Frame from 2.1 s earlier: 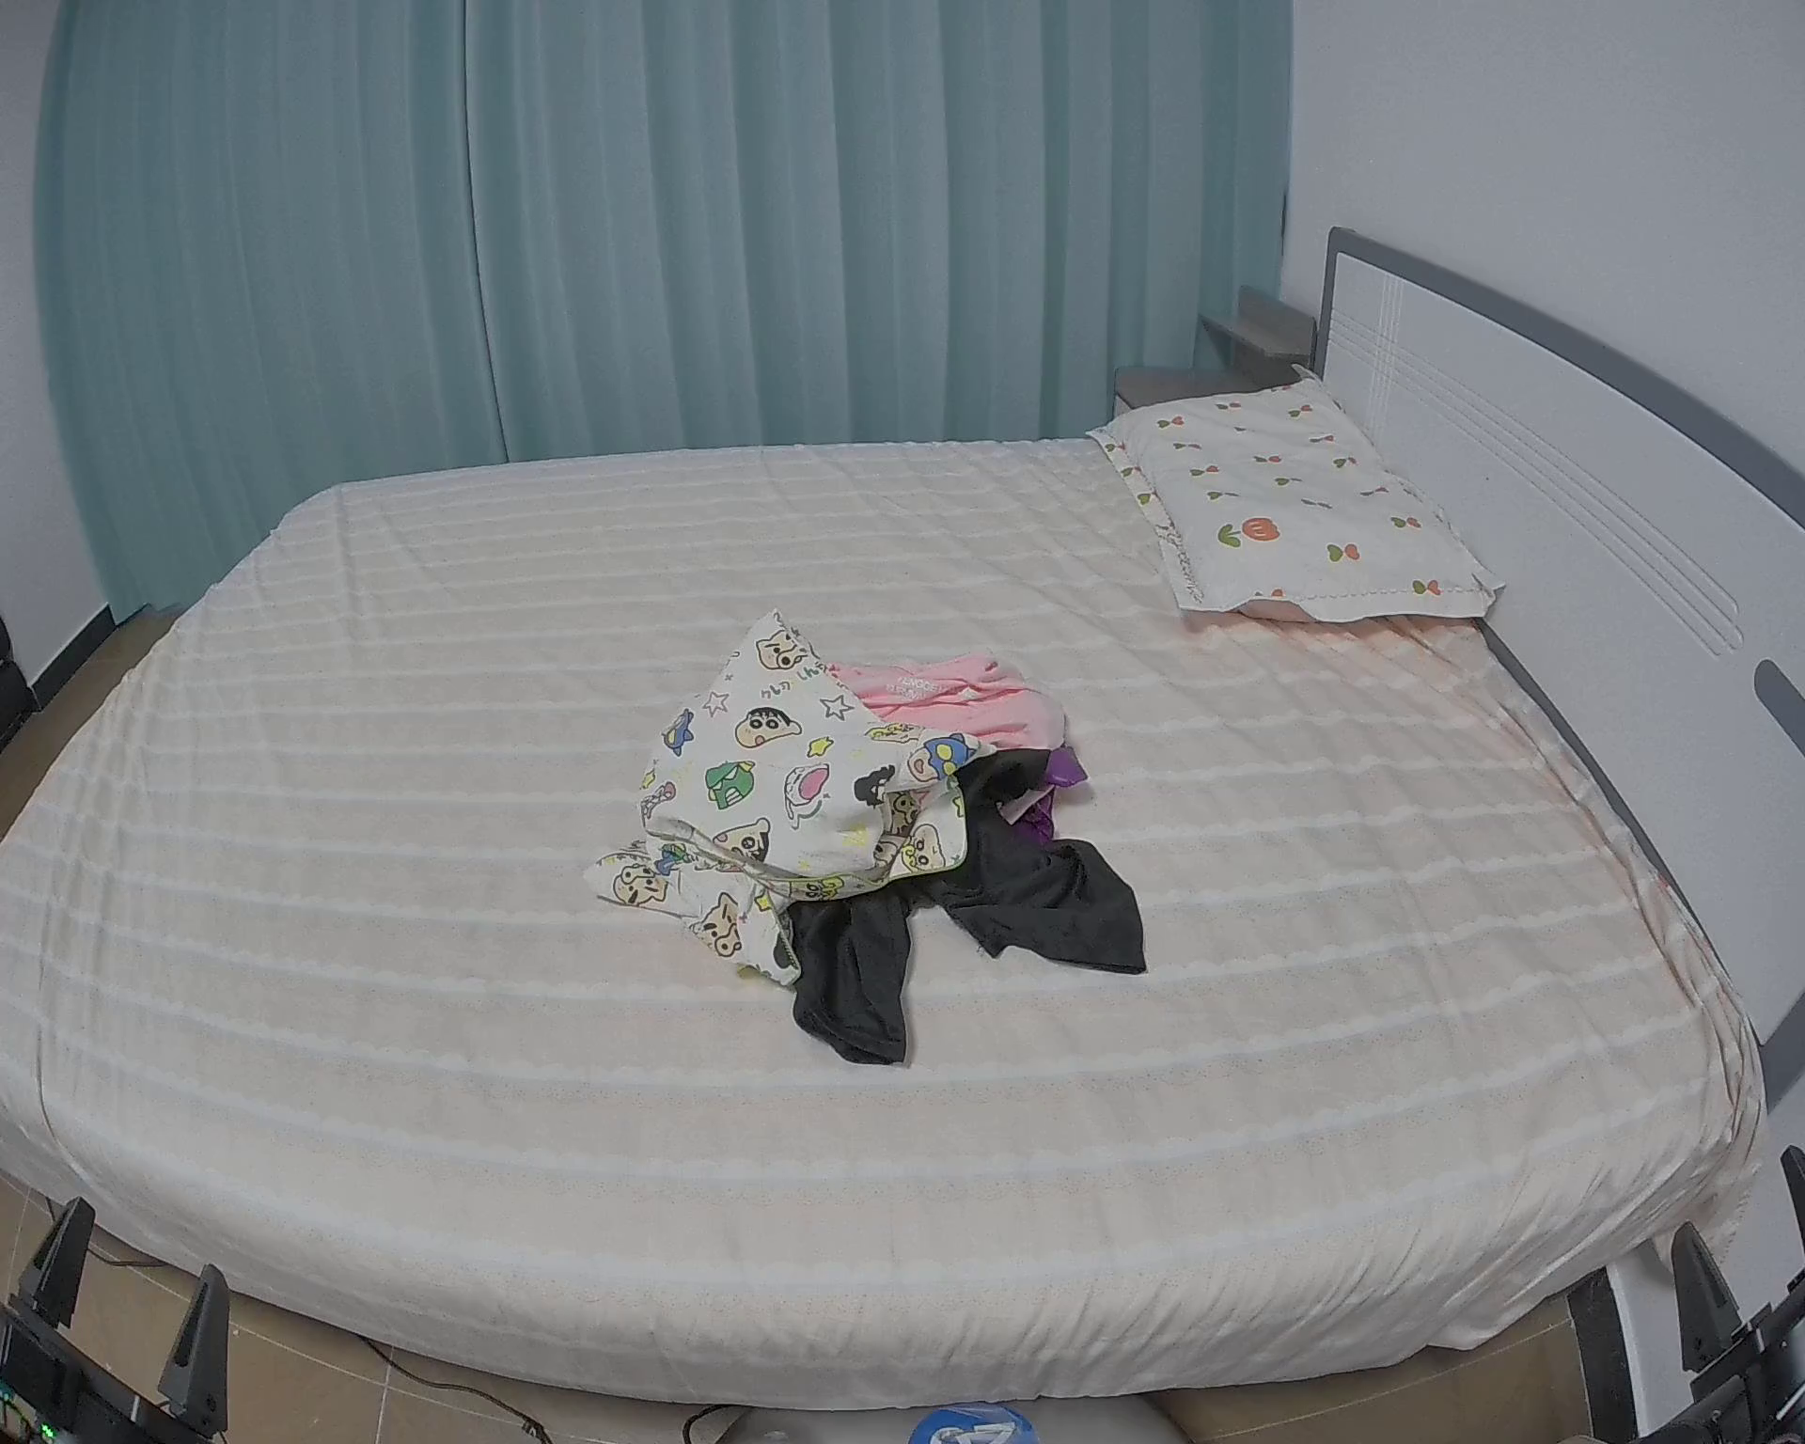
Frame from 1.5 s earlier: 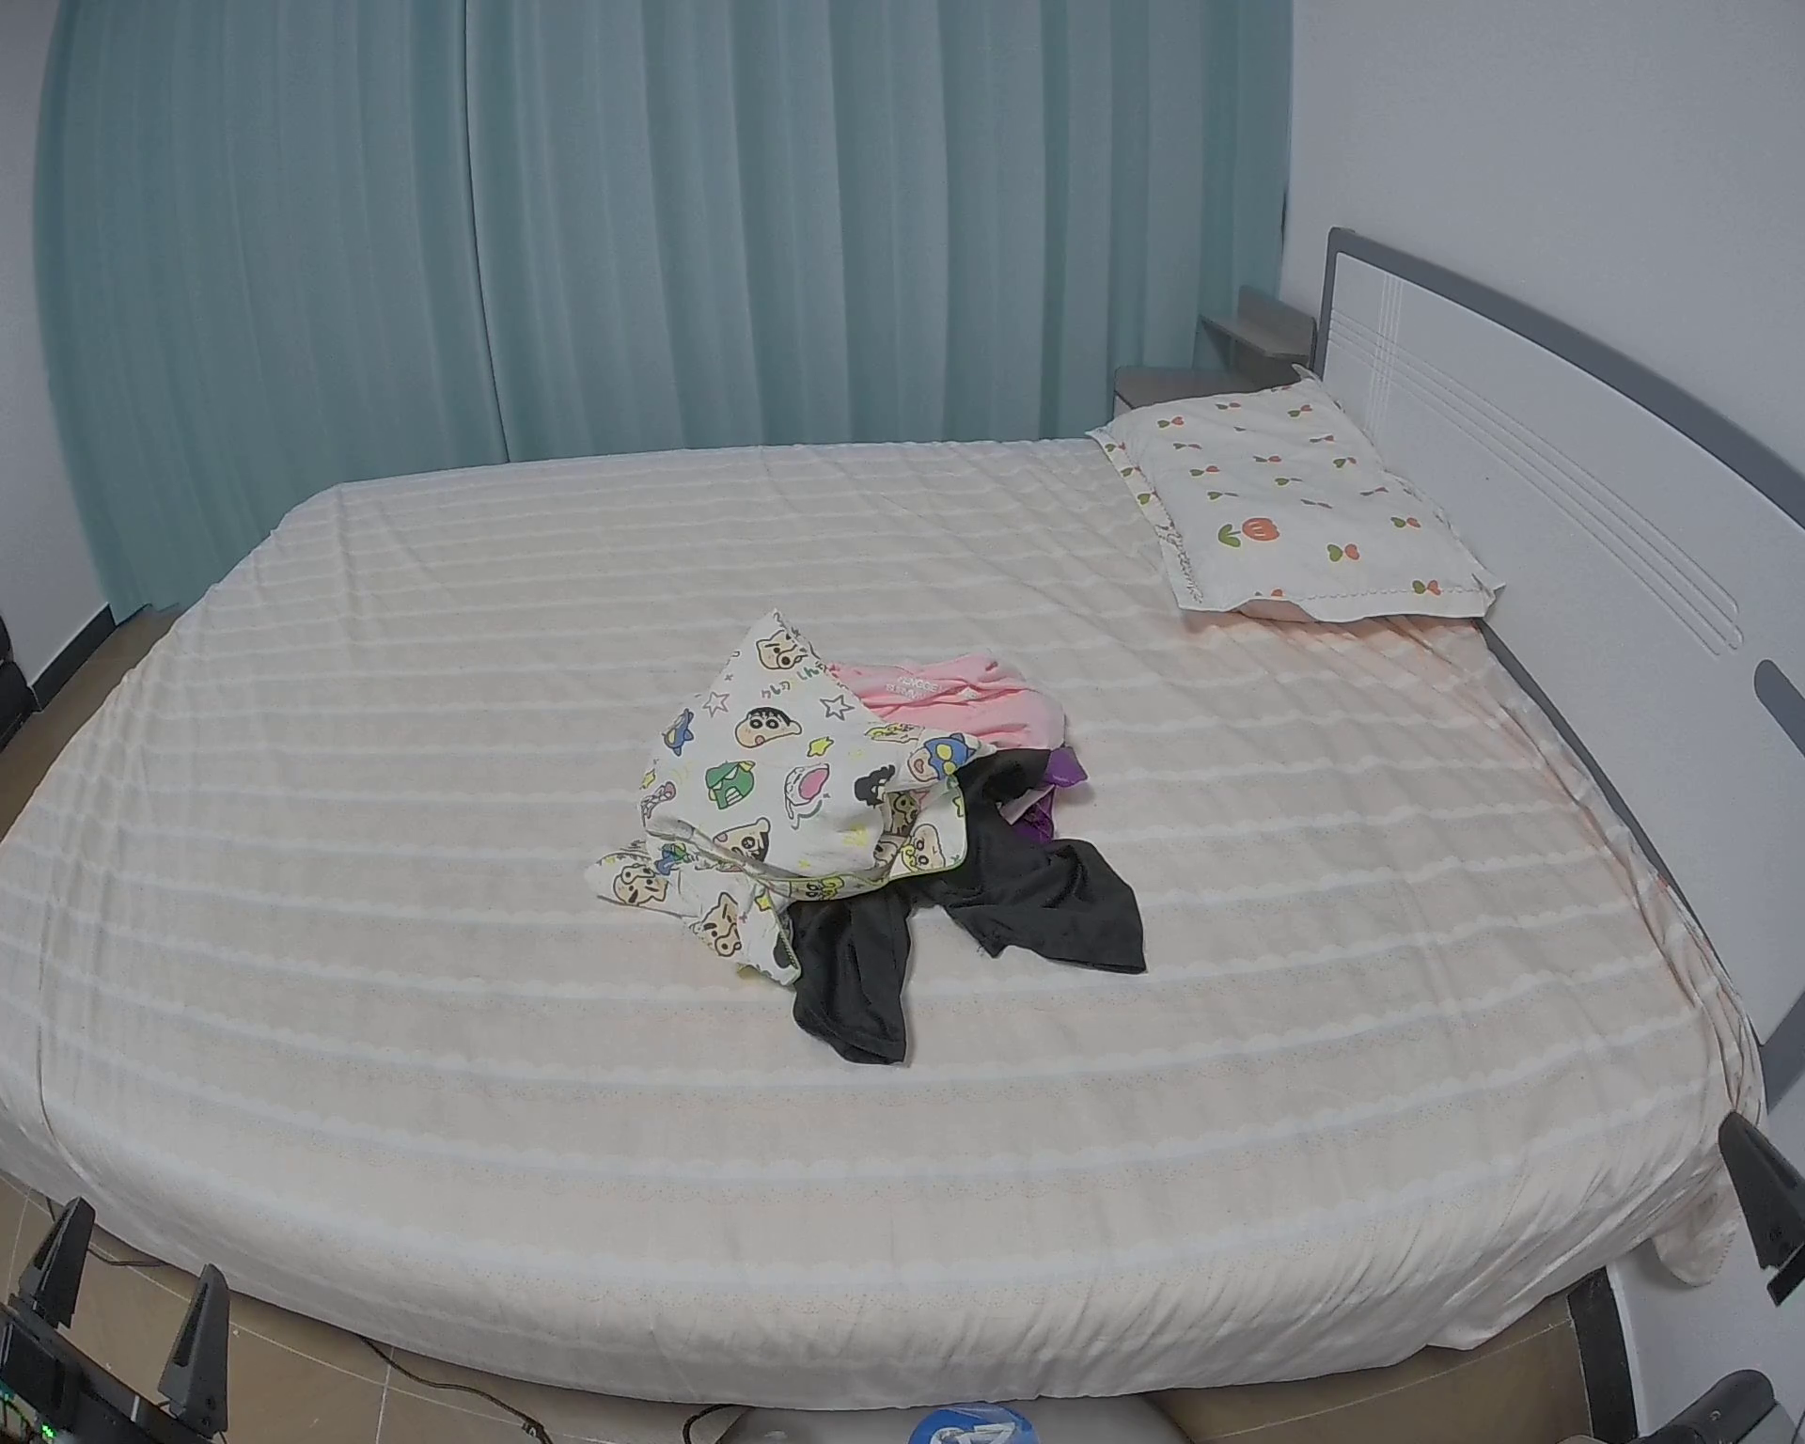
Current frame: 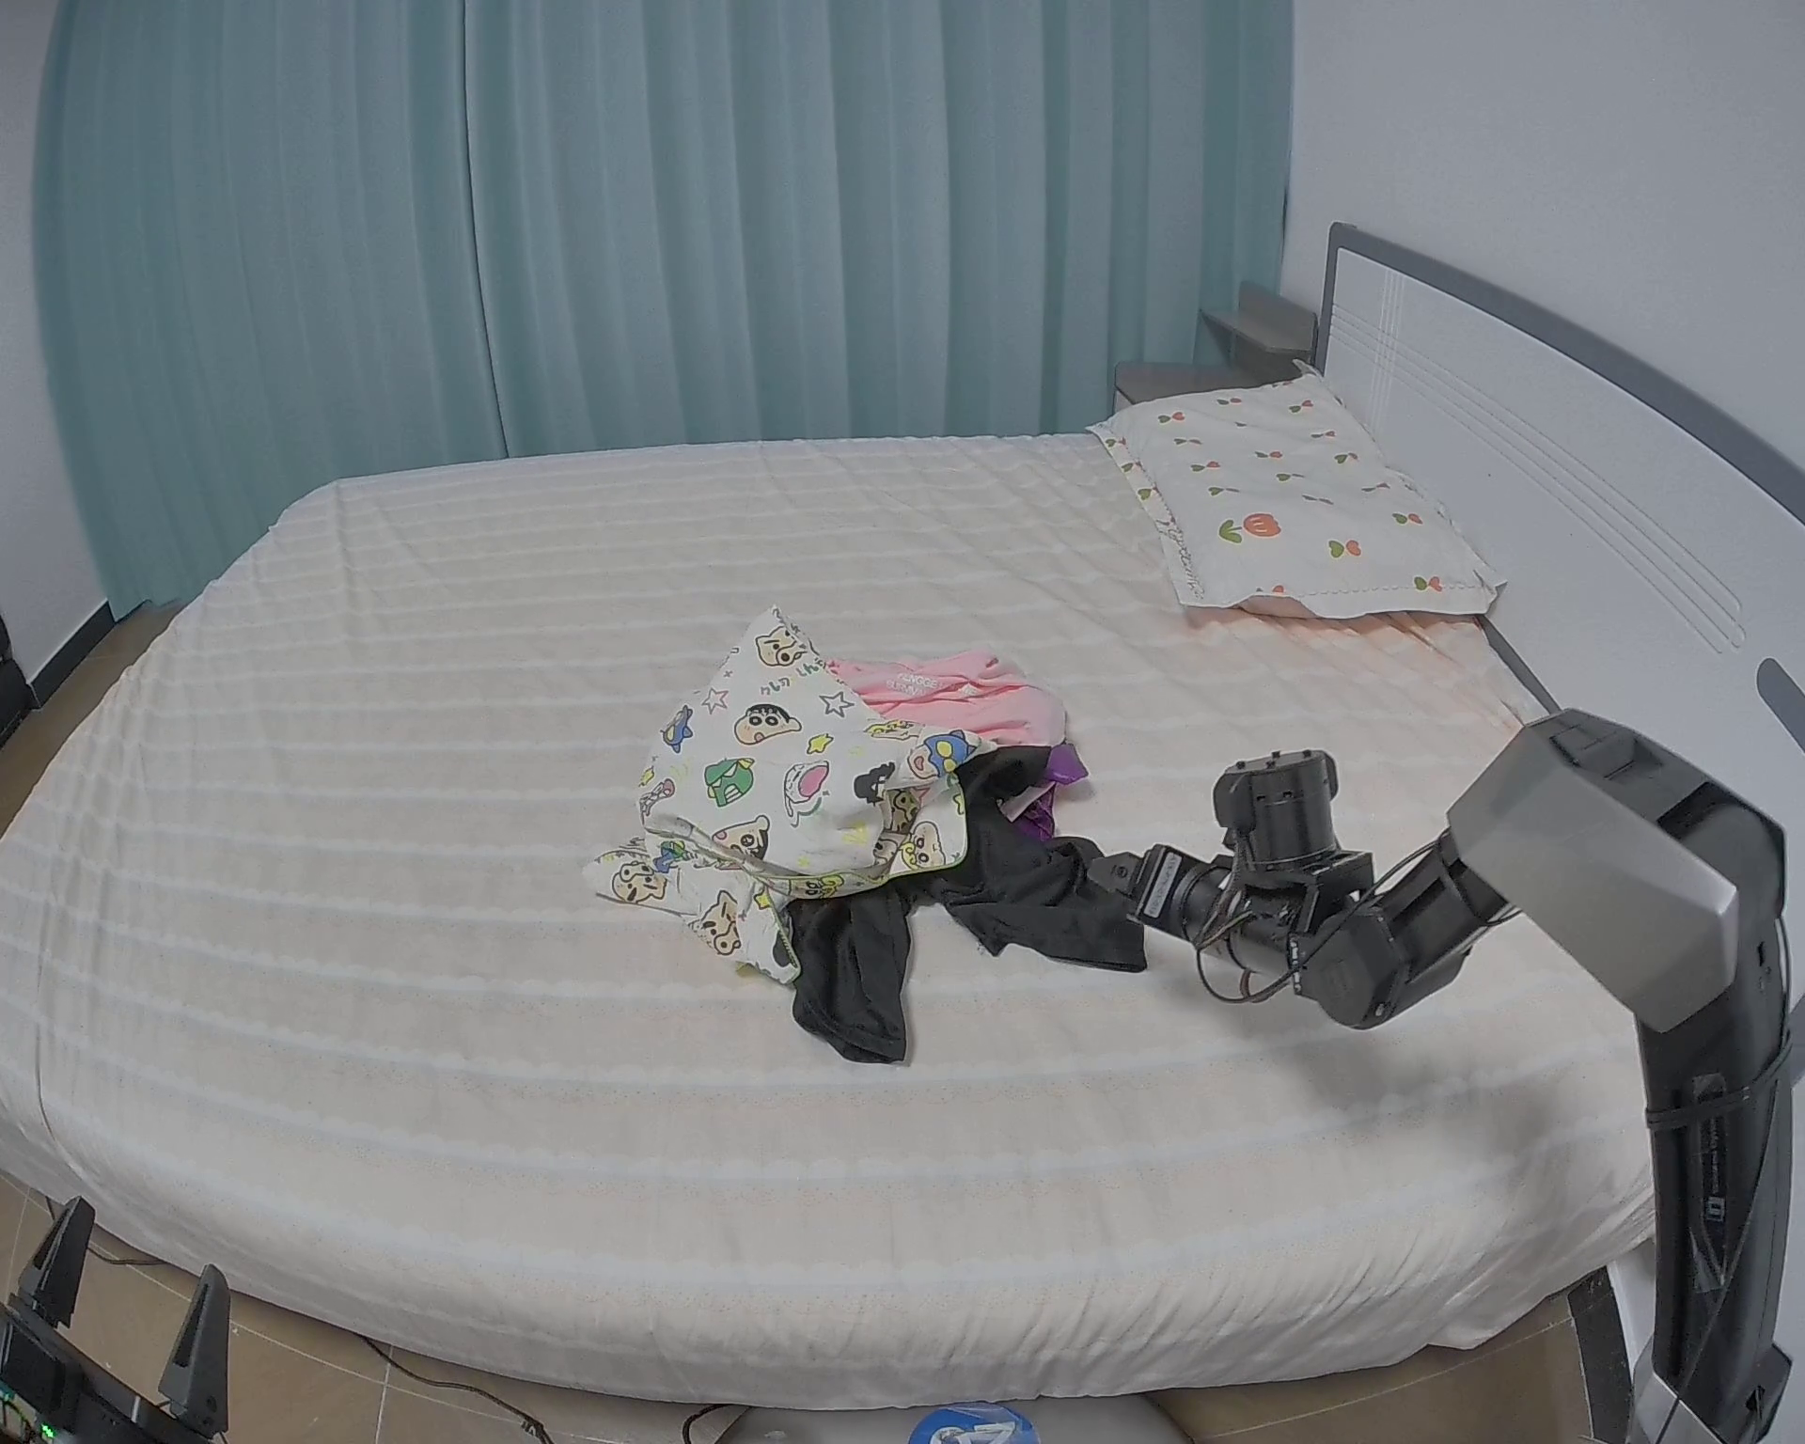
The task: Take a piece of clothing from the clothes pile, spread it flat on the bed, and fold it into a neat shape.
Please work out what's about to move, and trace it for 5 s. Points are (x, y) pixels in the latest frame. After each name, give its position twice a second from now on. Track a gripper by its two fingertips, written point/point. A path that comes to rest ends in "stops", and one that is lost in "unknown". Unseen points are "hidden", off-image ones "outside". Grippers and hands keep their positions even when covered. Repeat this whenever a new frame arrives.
black T-shirt: (951, 886) (951, 886) (951, 886) (954, 887) (961, 893) (965, 897) (965, 897) (965, 897) (965, 897) (981, 875) (993, 857)
robot's left gripper: (88, 1204)/(214, 1271) (85, 1202)/(214, 1271) (83, 1203)/(208, 1266) (0, 1126)/(100, 1178) (104, 1022)/(223, 1067) (399, 1044)/(539, 1050) (675, 1028)/(814, 995) (776, 1025)/(900, 986) (816, 1017)/(904, 987) (826, 959)/(832, 955) (751, 700)/(758, 692)
robot's right gripper: (1095, 868)/(1195, 912) (1068, 885)/(1164, 926) (1043, 886)/(1113, 914) (1077, 893)/(1083, 896) (1114, 925)/(1120, 929) (1108, 918)/(1113, 922) (1100, 913)/(1106, 917) (1103, 915)/(1109, 918) (1104, 913)/(1110, 917) (1113, 878)/(1119, 882) (1196, 583)/(1201, 589)

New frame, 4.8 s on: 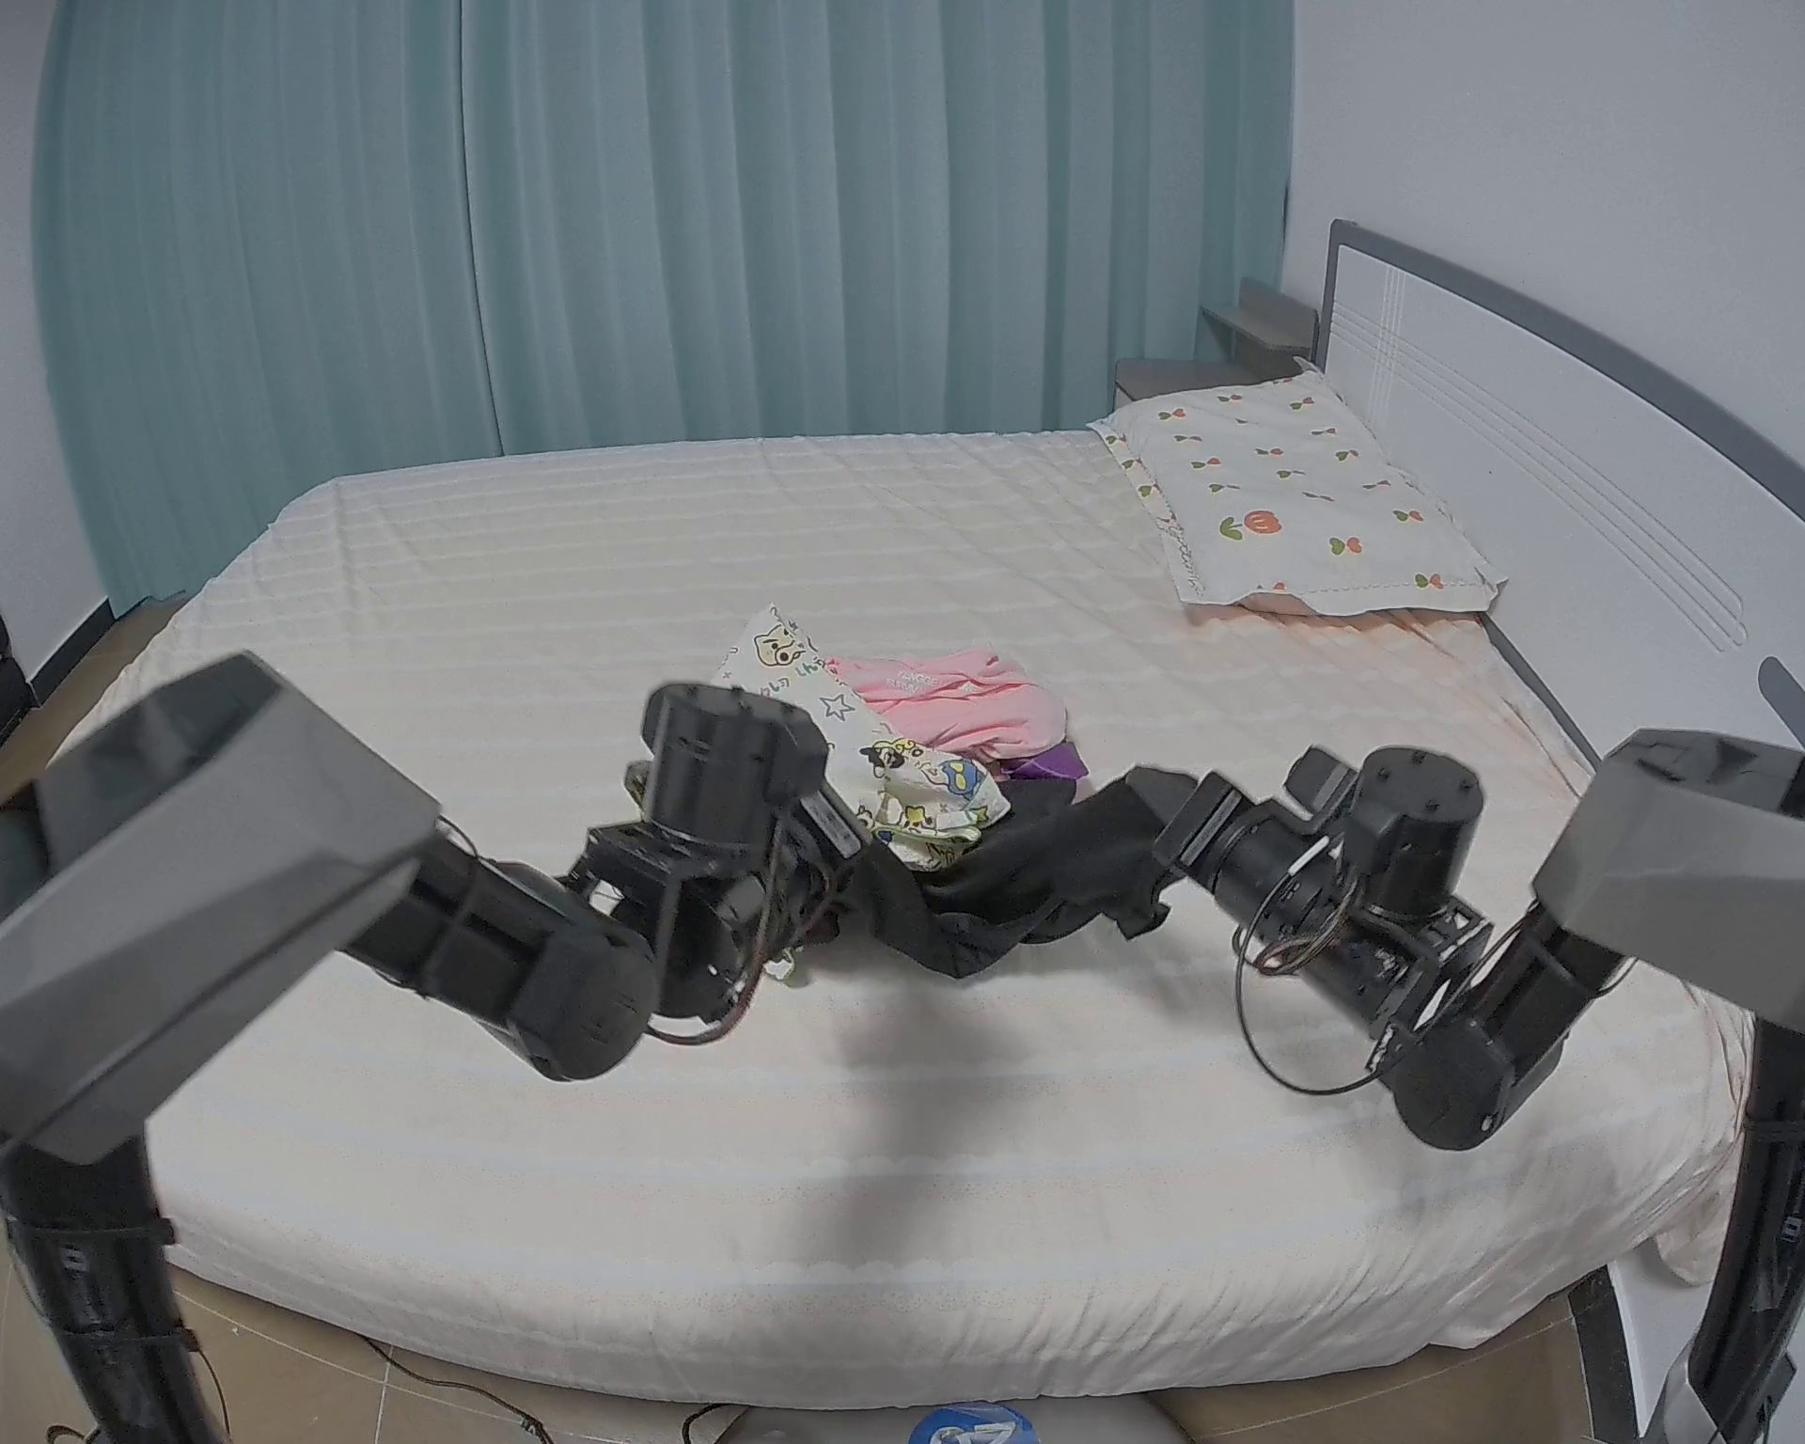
black T-shirt: (993, 860) (988, 874) (978, 917) (970, 943) (962, 925) (962, 905) (945, 925) (940, 940) (942, 945) (954, 966) (966, 989)
robot's left gripper: (793, 796)/(801, 790) (689, 731)/(696, 723) (710, 870)/(716, 862) (700, 882)/(705, 874) (669, 854)/(674, 846) (621, 802)/(626, 793) (607, 787)/(611, 778) (606, 795)/(611, 786) (601, 794)/(605, 785) (619, 819)/(624, 810) (627, 839)/(632, 831)
robot's right gripper: (1153, 725)/(1158, 729) (1197, 590)/(1200, 595) (1162, 700)/(1166, 705) (1156, 701)/(1159, 706) (1134, 700)/(1138, 705) (1104, 647)/(1108, 652) (1027, 656)/(1032, 660) (990, 683)/(995, 687) (988, 683)/(993, 688) (976, 708)/(981, 712) (972, 724)/(977, 728)

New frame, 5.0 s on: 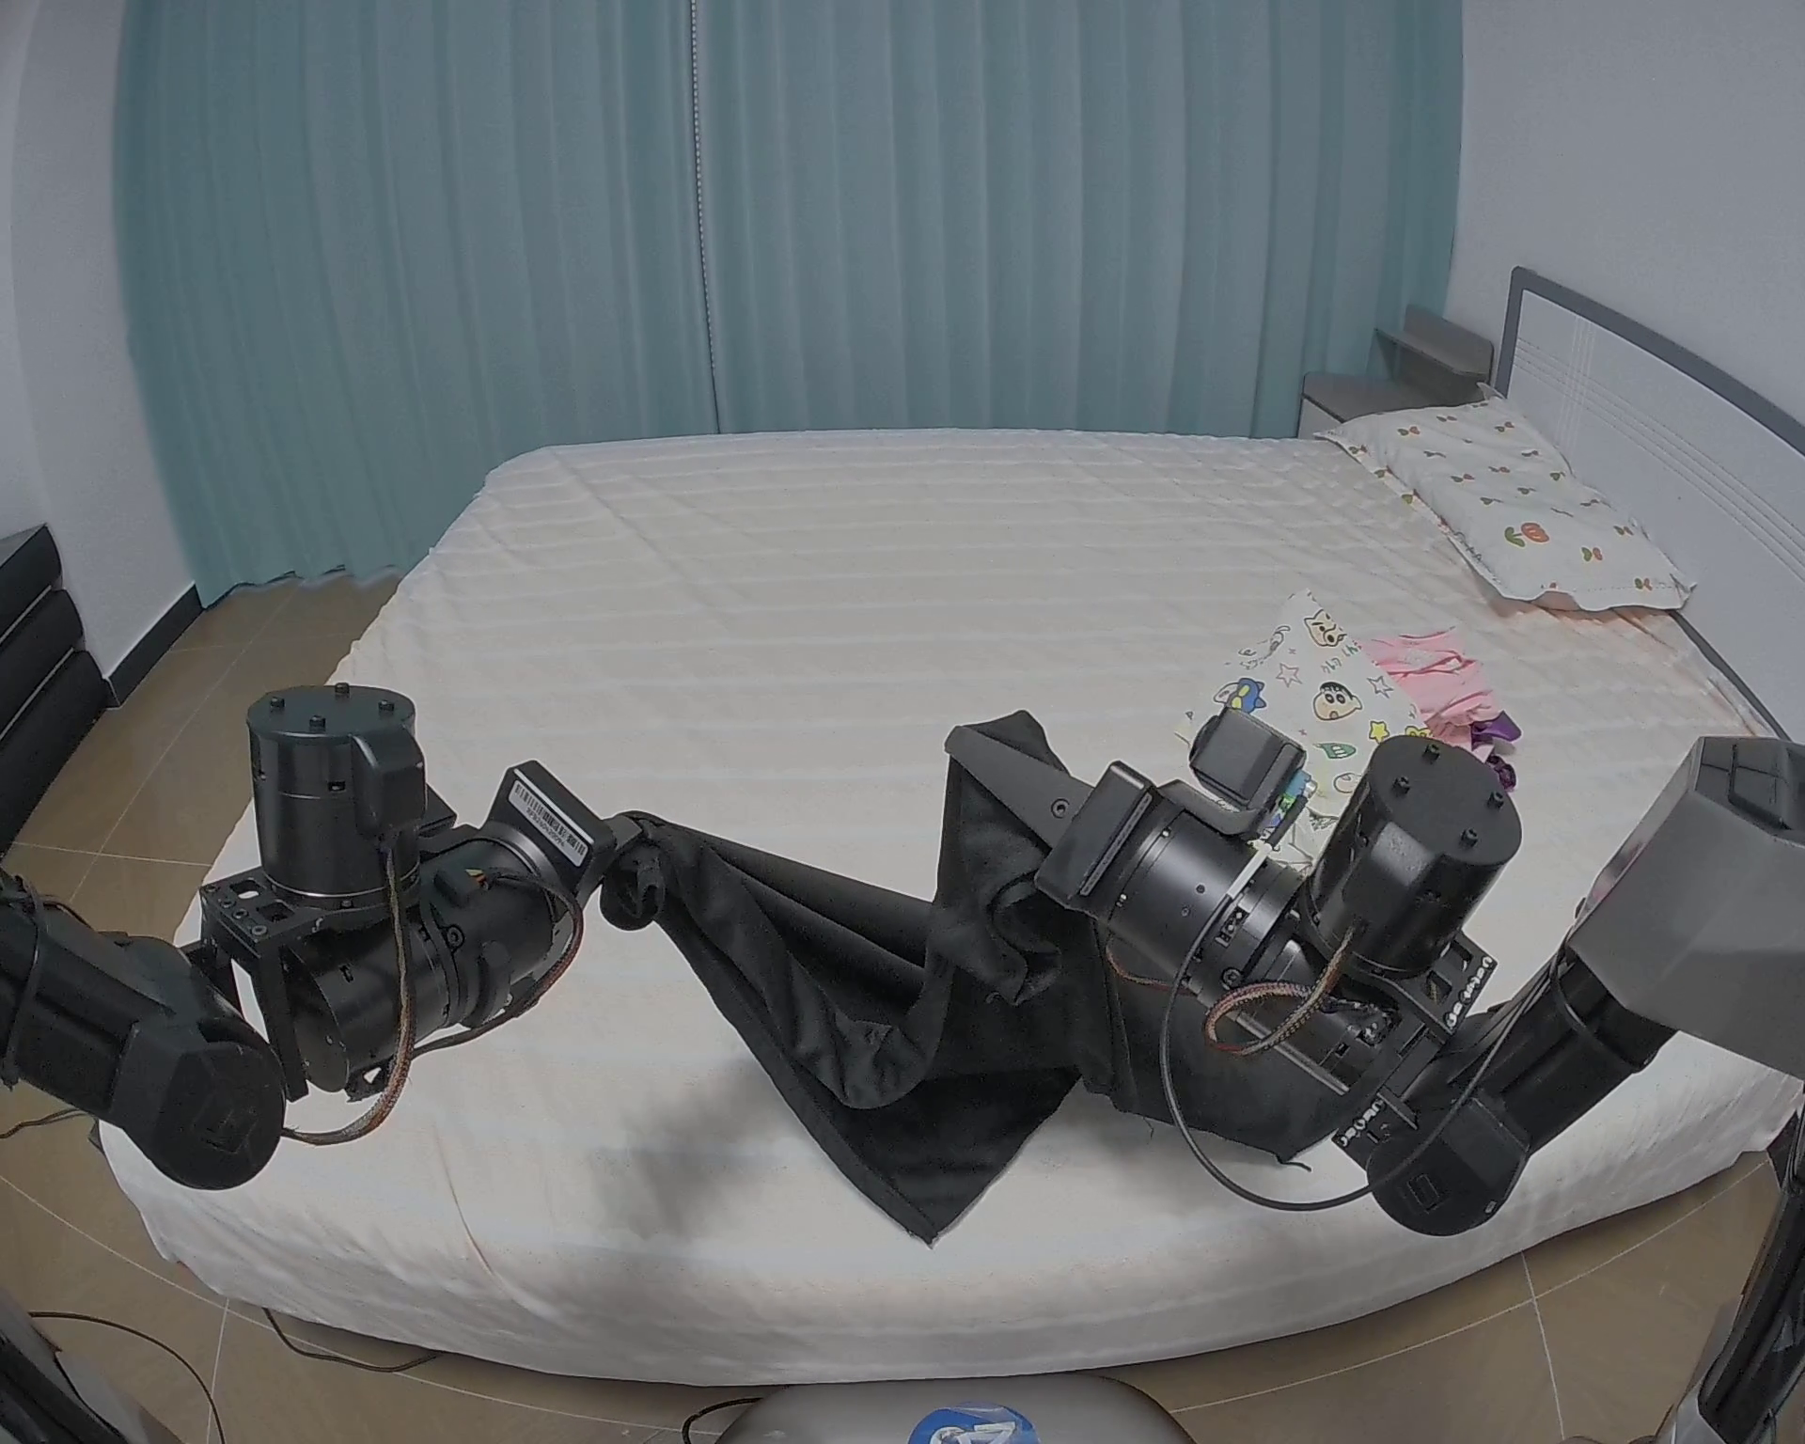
black T-shirt: (965, 987) (981, 1015) (958, 1026) (966, 979) (1019, 847) (965, 880) (959, 1021) (970, 1074) (965, 1092) stops
robot's left gripper: (628, 840)/(633, 832) (610, 874)/(615, 865) (567, 881)/(572, 872) (433, 769)/(436, 756) (442, 622)/(444, 608) (587, 657)/(590, 647) (649, 752)/(653, 743) (615, 845)/(662, 723) (584, 894)/(631, 777) (570, 1023)/(634, 900) (545, 1099)/(611, 974)
robot's right gripper: (970, 725)/(975, 729) (1033, 766)/(1038, 769) (1144, 830)/(1148, 833) (1447, 565)/(1441, 572) (1483, 98)/(1481, 110) (1240, 362)/(1244, 368) (1170, 544)/(1174, 548) (1100, 577)/(1170, 639) (1095, 706)/(1177, 759) (1144, 764)/(1224, 815) (1229, 881)/(1306, 932)

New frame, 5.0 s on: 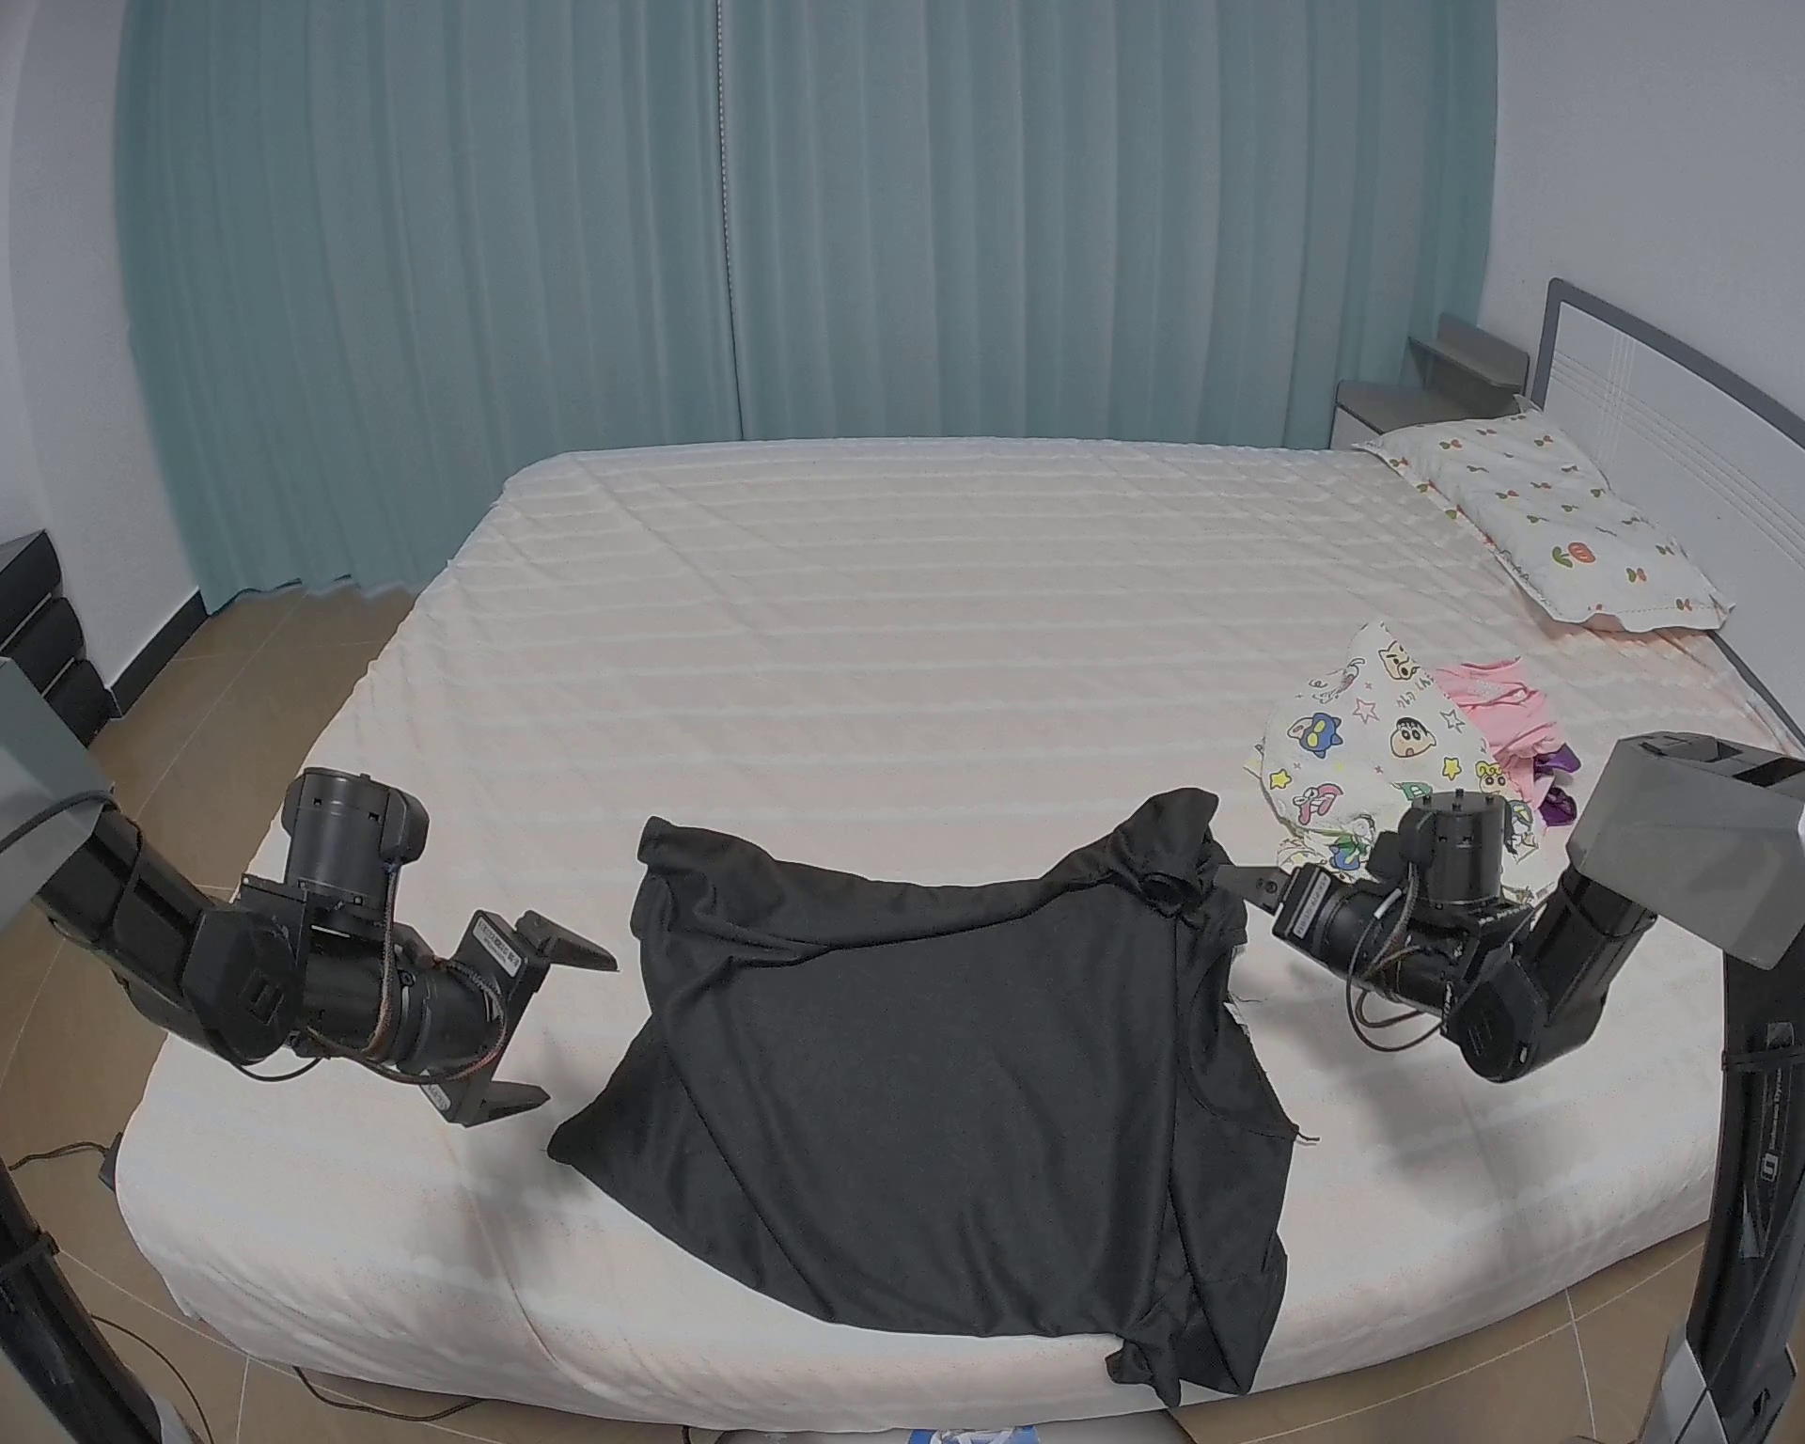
black T-shirt: (965, 1094) (965, 1094) (965, 1094) (965, 1094) (965, 1094) (962, 1094) (949, 1096) (939, 1097) (939, 1087) (934, 1063) (936, 1066)
robot's left gripper: (545, 1099)/(611, 974) (544, 1131)/(616, 1022) (555, 1188)/(638, 1092) (551, 1192)/(634, 1099) (566, 1173)/(650, 1087) (584, 1185)/(590, 1181) (537, 1270)/(544, 1268) (524, 1284)/(531, 1282) stops
robot's right gripper: (1229, 881)/(1306, 932) (1265, 953)/(1343, 1003) (1262, 975)/(1340, 1027) (1252, 970)/(1326, 1027) (1239, 969)/(1315, 1025) (1230, 975)/(1307, 1030) (1205, 952)/(1282, 1007) (1176, 899)/(1254, 957) (1192, 845)/(1197, 849) (1164, 755)/(1187, 766) (1190, 814)/(1269, 853)

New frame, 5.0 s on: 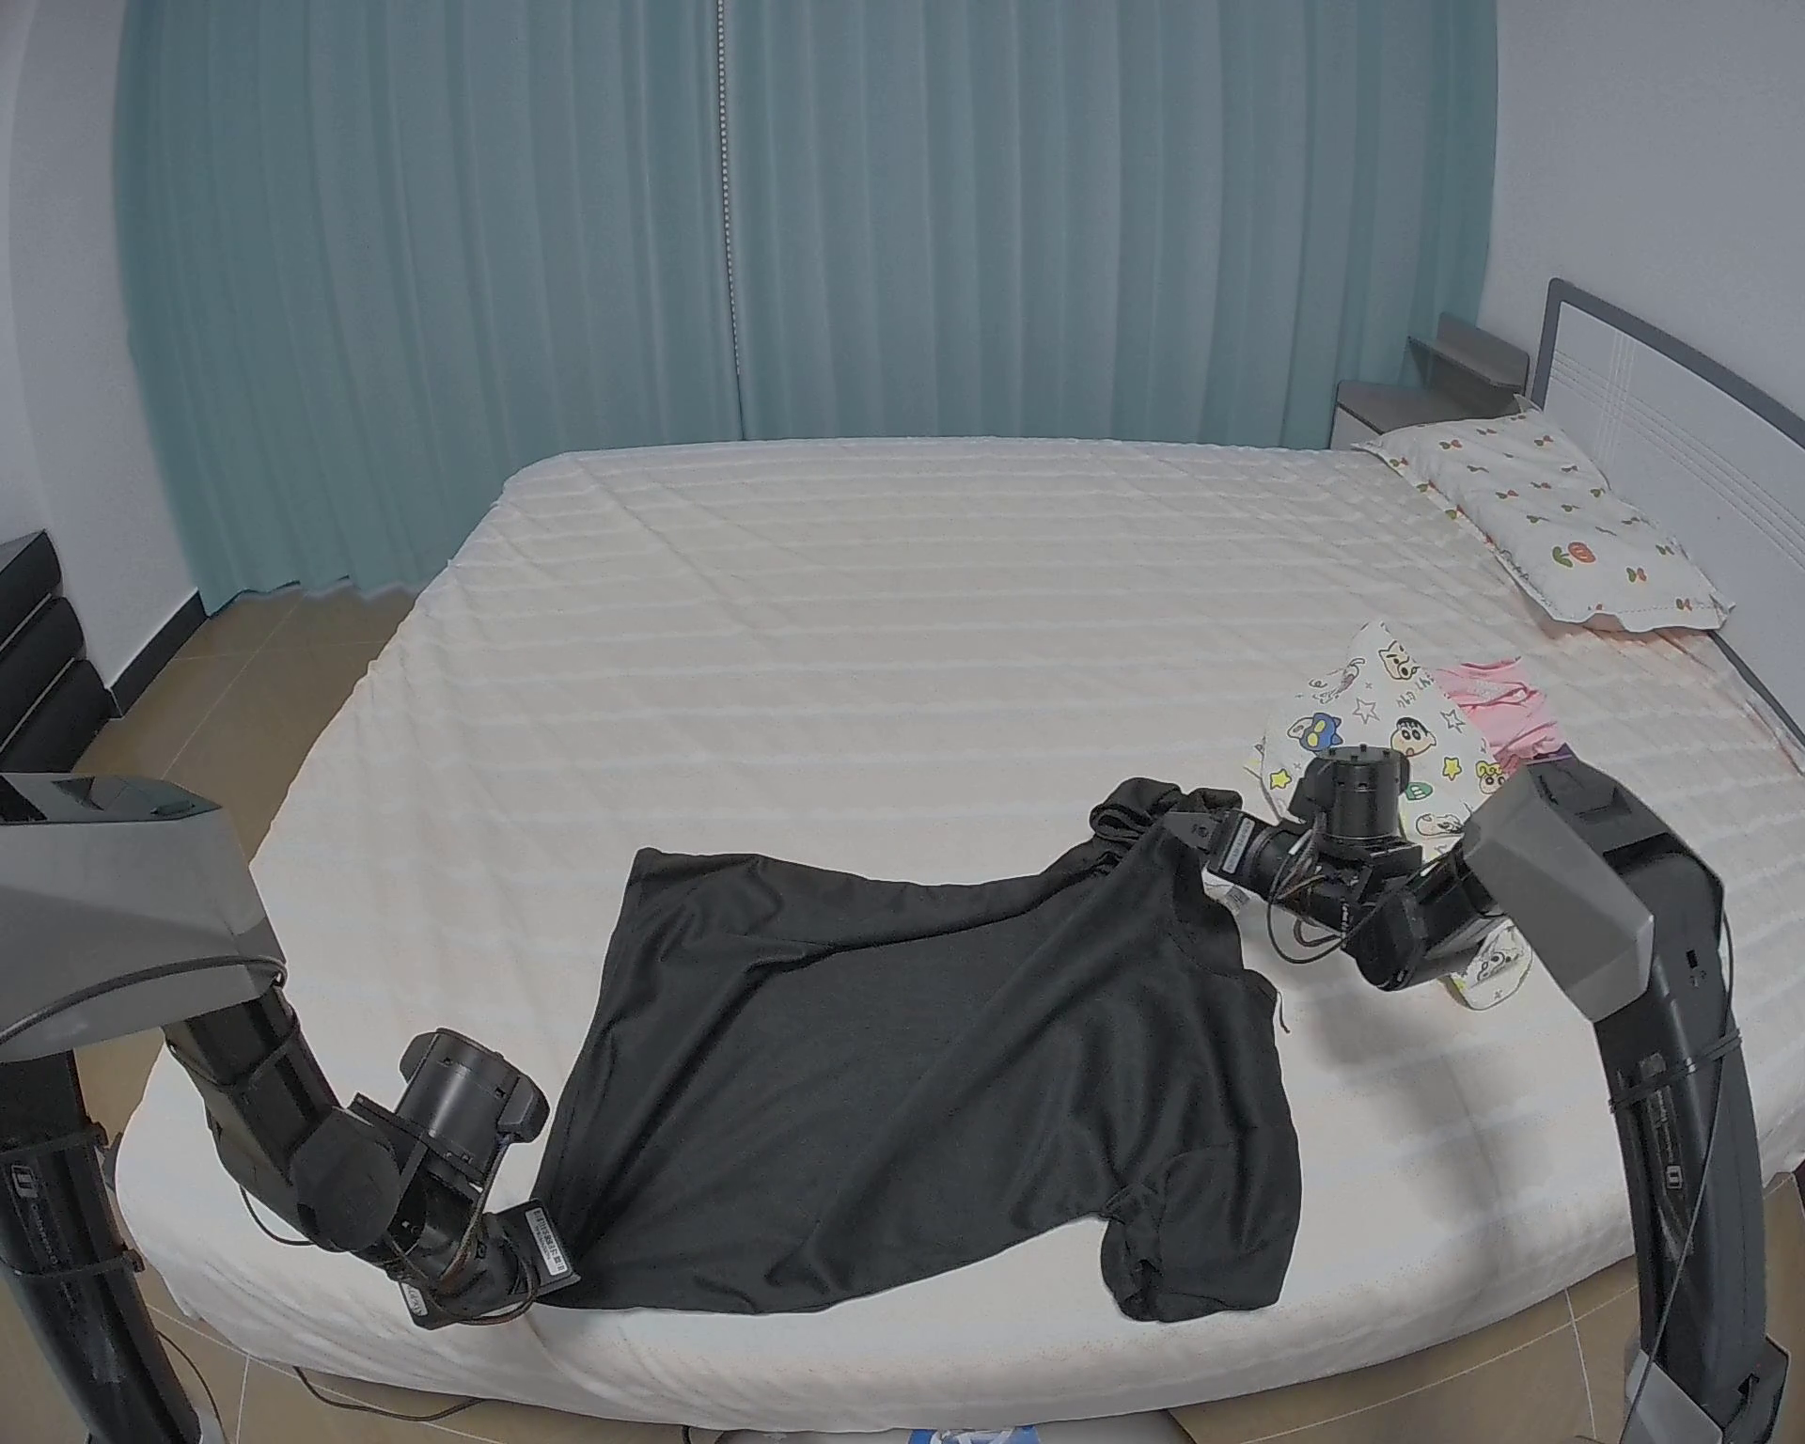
robot's left gripper: (534, 1291)/(541, 1289) (535, 1287)/(542, 1284) (533, 1281)/(539, 1279) (529, 1266)/(536, 1263) (513, 1225)/(519, 1222) stops
robot's right gripper: (1190, 814)/(1269, 853) (1257, 953)/(1336, 994) (1224, 1017)/(1301, 1057) (1239, 1024)/(1244, 1026) (1215, 934)/(1222, 938) (1212, 936)/(1288, 984) (1214, 1089)/(1299, 1117) (1192, 1107)/(1282, 1134) (1170, 1111)/(1259, 1137) (1238, 1139)/(1243, 1140) (1284, 1167)/(1289, 1169)

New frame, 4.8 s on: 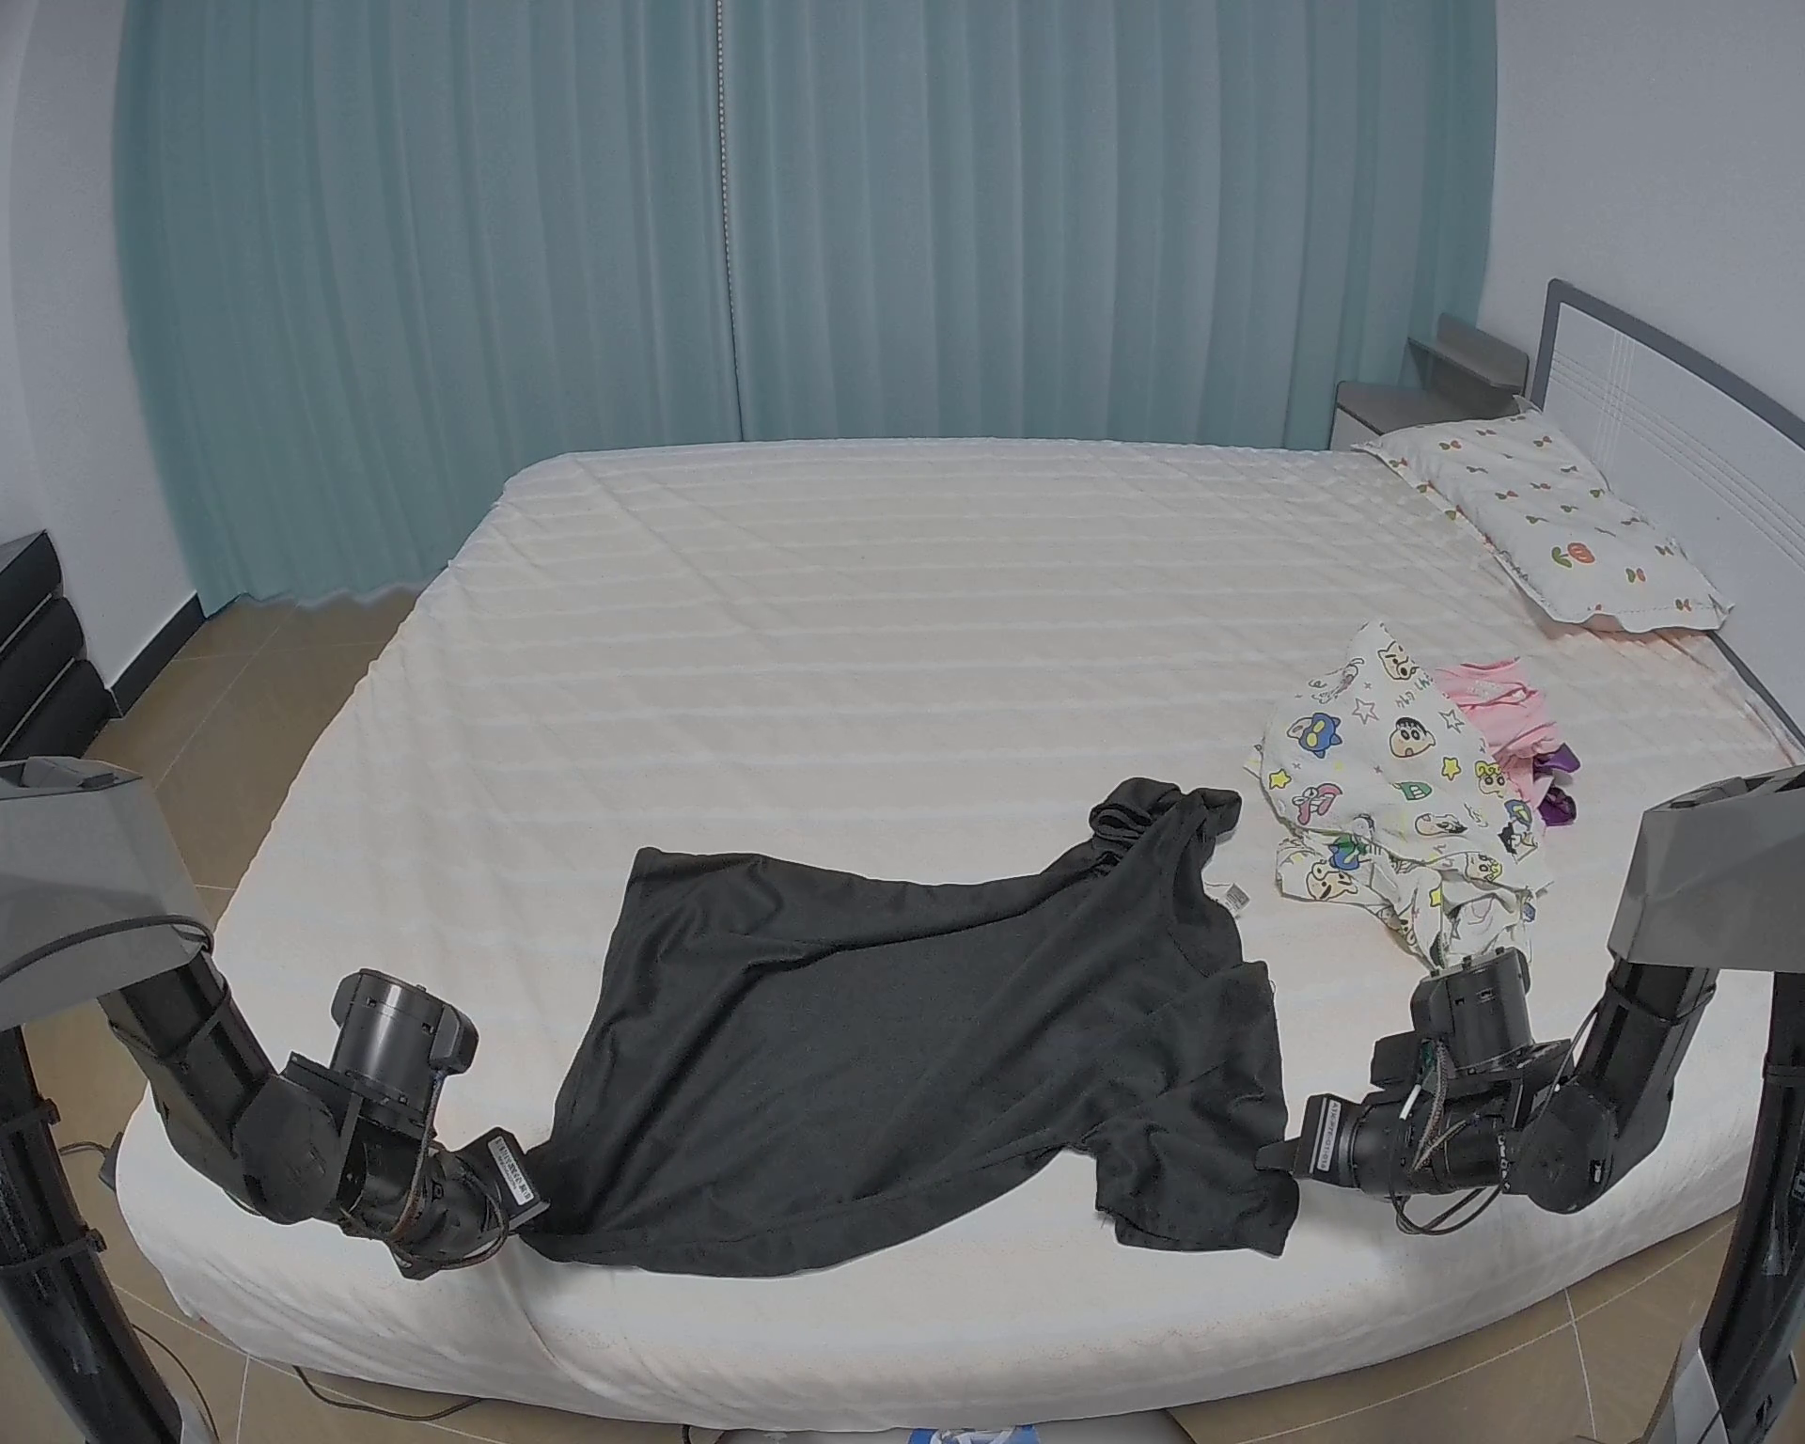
black T-shirt: (928, 1041) (935, 1056) (940, 1090) (945, 1131) stops
robot's left gripper: (523, 1224)/(529, 1221) (508, 1245)/(515, 1242) (480, 1333)/(488, 1332) (488, 1360)/(496, 1359) (438, 1338)/(570, 1320) (467, 1258)/(576, 1197) (472, 1244)/(575, 1175) stops
robot's right gripper: (1266, 1153)/(1271, 1155) (1320, 1190)/(1325, 1191) (1363, 1257)/(1368, 1256) (1379, 1288)/(1385, 1288) (1330, 1185)/(1415, 1193) (1289, 995)/(1362, 1037) (1256, 1028)/(1276, 1039) (1317, 1062)/(1323, 1065) (1311, 1040)/(1388, 1085) (1334, 992)/(1395, 1056) (1336, 1019)/(1391, 1092)

